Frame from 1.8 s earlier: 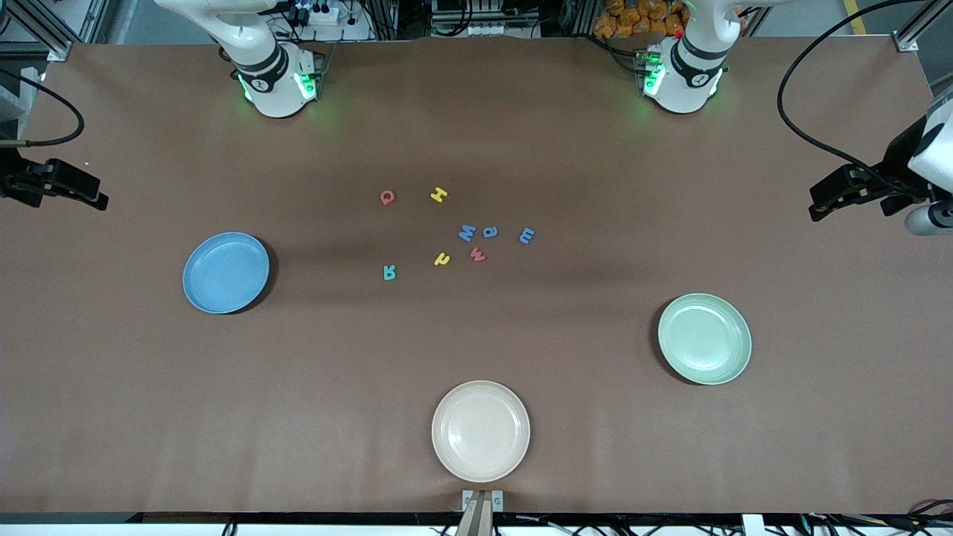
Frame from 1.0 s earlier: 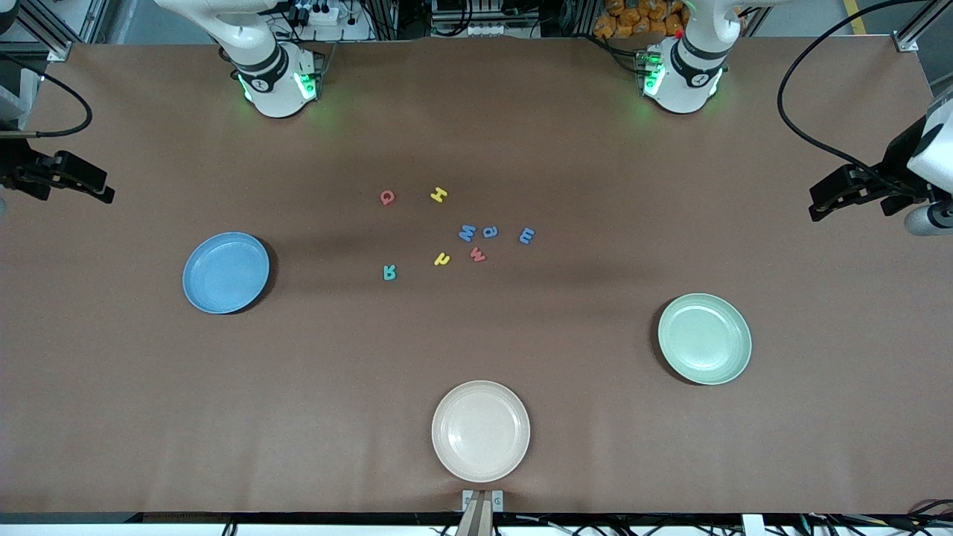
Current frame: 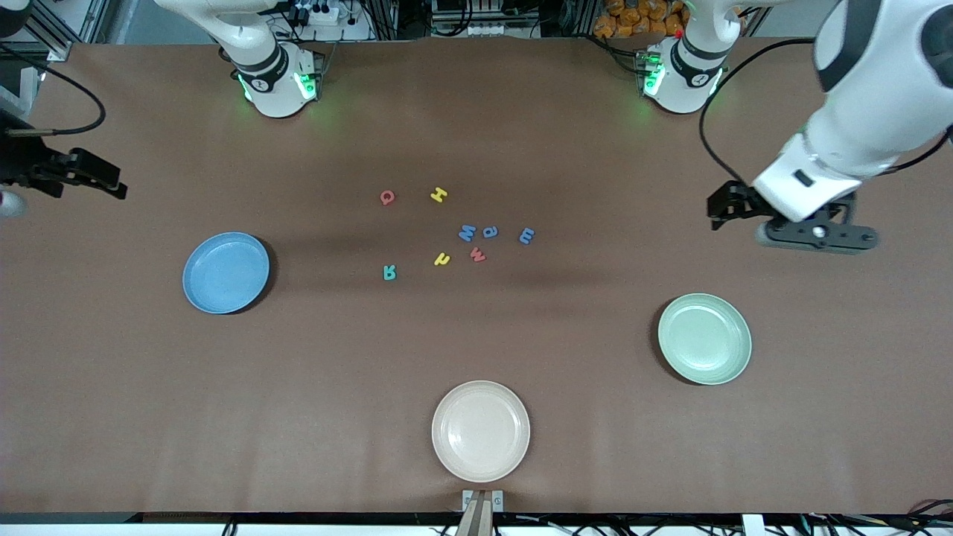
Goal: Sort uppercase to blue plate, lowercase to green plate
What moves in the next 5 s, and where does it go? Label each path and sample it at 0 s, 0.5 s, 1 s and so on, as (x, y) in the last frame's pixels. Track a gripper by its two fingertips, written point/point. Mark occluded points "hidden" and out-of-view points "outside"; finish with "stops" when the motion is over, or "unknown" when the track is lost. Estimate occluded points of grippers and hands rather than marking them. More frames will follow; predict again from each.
robot's left gripper: (716, 226)/(775, 232) (651, 233)/(703, 244) (596, 234)/(641, 250) (552, 234)/(592, 253) (524, 231)/(562, 246) (510, 233)/(547, 246) stops
robot's right gripper: (68, 193)/(126, 194) (150, 188)/(205, 192) (233, 206)/(283, 213) (293, 210)/(337, 218) (338, 208)/(377, 215) (342, 211)/(378, 218) (361, 208)/(395, 216) (365, 203)/(399, 209) (370, 197)/(404, 202) stops

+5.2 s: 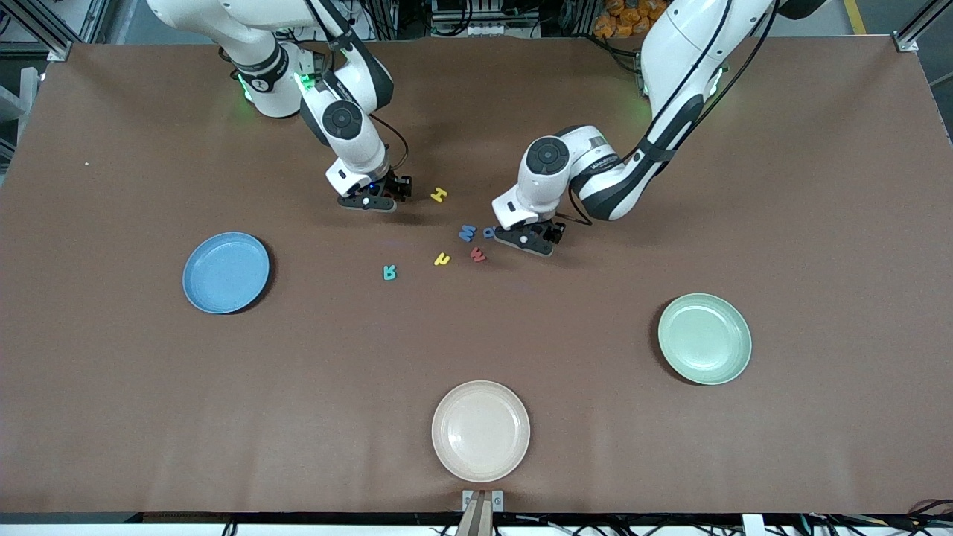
red letter Q: hidden hidden hidden hidden (369, 205) (318, 230) hidden hidden (229, 276) stops
robot's left gripper: (513, 232)/(542, 242) (516, 233)/(541, 242) (524, 238)/(534, 242) (546, 262)/(557, 265) (611, 286)/(623, 288) (696, 303)/(709, 306) (712, 319)/(724, 320) (707, 331)/(727, 333) (697, 334)/(742, 340) (673, 332)/(719, 339) (610, 317)/(655, 320)
robot's right gripper: (377, 196)/(403, 198) (380, 197)/(399, 199) (381, 198)/(395, 198) (382, 198)/(395, 198) (368, 200)/(382, 201) (323, 223)/(337, 221) (269, 253)/(285, 249) (225, 270)/(240, 264) (223, 279)/(237, 273) (217, 280)/(231, 274) (214, 281)/(235, 272)

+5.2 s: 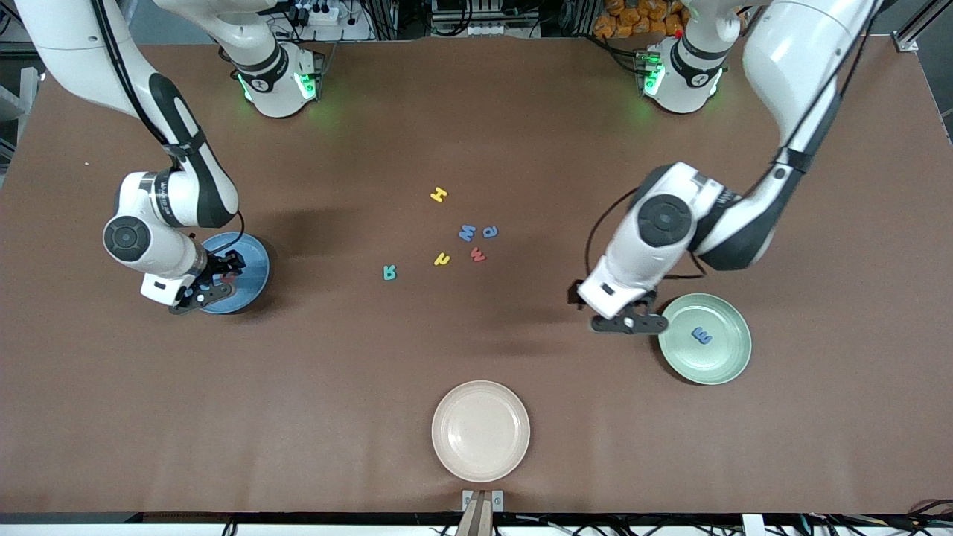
robot's left gripper: (579, 306)/(623, 306) (517, 270)/(558, 260) (494, 256)/(532, 242) (475, 255)/(511, 239) (469, 254)/(502, 238) (464, 259)/(497, 243) (459, 262)/(491, 246) (460, 262)/(491, 246) (463, 262)/(492, 248) (467, 262)/(489, 250) (474, 260)/(483, 256)
robot's right gripper: (208, 282)/(238, 271) (201, 284)/(238, 271) (183, 287)/(223, 274) (184, 290)/(226, 278) (240, 281)/(282, 273) (290, 265)/(333, 263) (308, 259)/(350, 257) (317, 257)/(359, 254) (336, 260)/(376, 258) (362, 267)/(401, 265) (363, 275)/(397, 274)

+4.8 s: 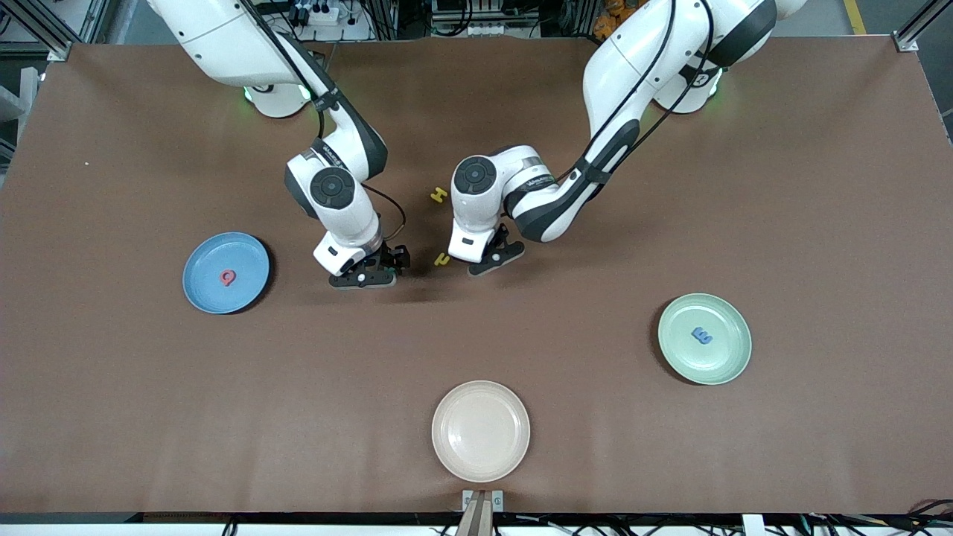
robot's left gripper: (472, 260)/(484, 253) (486, 278)/(496, 273) (566, 310)/(578, 306) (676, 325)/(690, 324) (701, 323)/(715, 324) (685, 328)/(727, 328) (675, 328)/(721, 329) (621, 299)/(668, 294) (545, 260)/(590, 256) (493, 250)/(535, 261) (460, 237)/(496, 258)
robot's right gripper: (364, 273)/(399, 271) (364, 277)/(398, 276) (370, 278)/(397, 277) (373, 277)/(396, 277) (379, 277)/(394, 277) (383, 277)/(394, 277) (377, 277)/(389, 278) (348, 284)/(361, 283) (291, 298)/(303, 295) (228, 296)/(241, 291) (196, 286)/(208, 281)

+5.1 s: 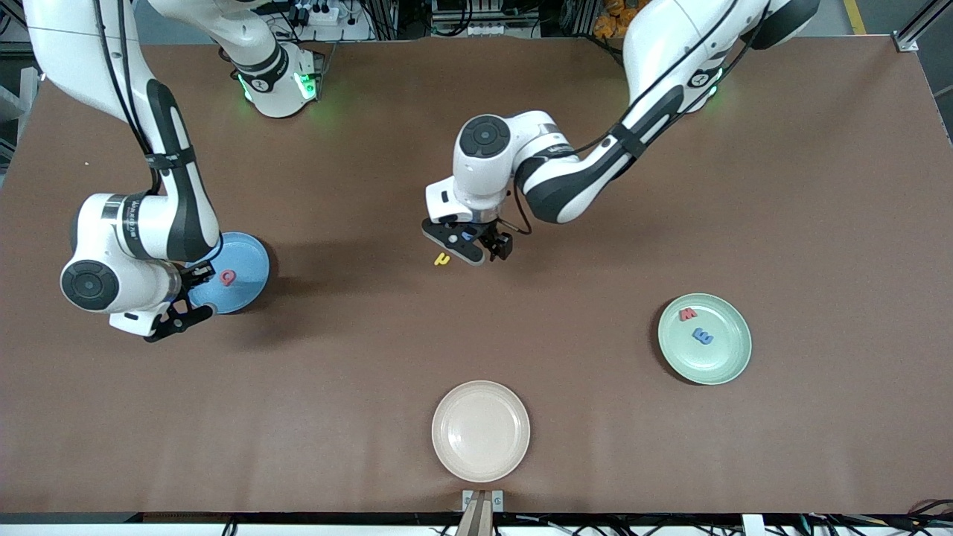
robot's left gripper: (456, 235)/(491, 257) (435, 235)/(469, 254) (432, 247)/(465, 261) (428, 249)/(456, 261) (429, 251)/(455, 262) (432, 254)/(456, 264) (434, 257)/(454, 264) (436, 258)/(454, 265) (441, 264)/(450, 267) (485, 281)/(497, 283) (590, 304)/(603, 305)
robot's right gripper: (192, 284)/(204, 278) (197, 278)/(208, 273) (201, 274)/(212, 269) (202, 273)/(216, 267) (193, 277)/(221, 264) (189, 279)/(219, 267) (200, 279)/(230, 270) (202, 263)/(234, 255) (211, 247)/(245, 242) (242, 232)/(275, 230) (293, 212)/(325, 213)

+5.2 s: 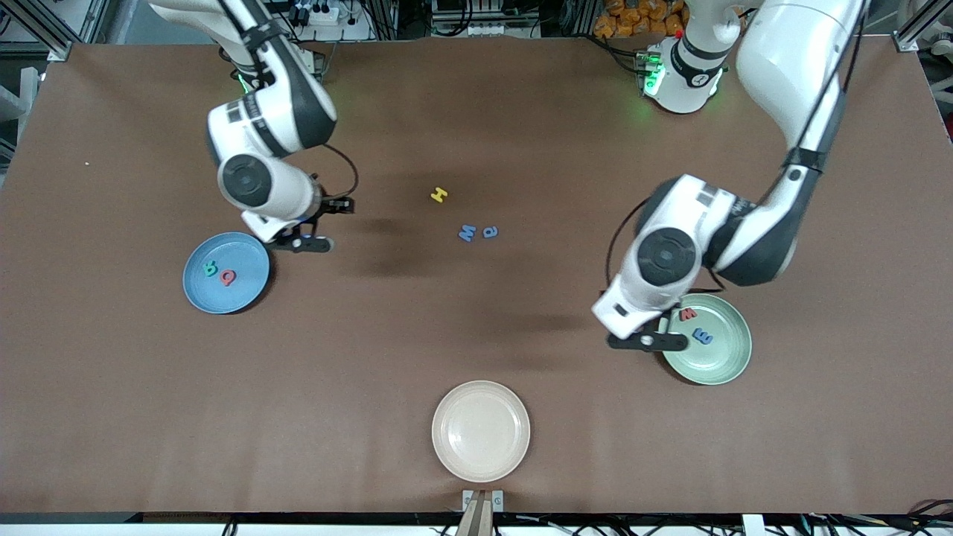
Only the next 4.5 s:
robot's left gripper: (627, 309)/(640, 309) (678, 320)/(690, 320) (685, 328)/(698, 328) (677, 335)/(721, 338) (656, 330)/(701, 332) (589, 295)/(632, 290) (522, 256)/(562, 245) (493, 248)/(529, 235) (481, 240)/(515, 228) (481, 239)/(515, 227)
robot's right gripper: (315, 206)/(346, 208) (373, 187)/(402, 192) (406, 181)/(432, 188) (417, 183)/(442, 191) (423, 183)/(446, 190) (426, 186)/(449, 194) (428, 189)/(448, 195) (432, 191)/(444, 195) (432, 191)/(444, 195) (426, 200)/(439, 204)

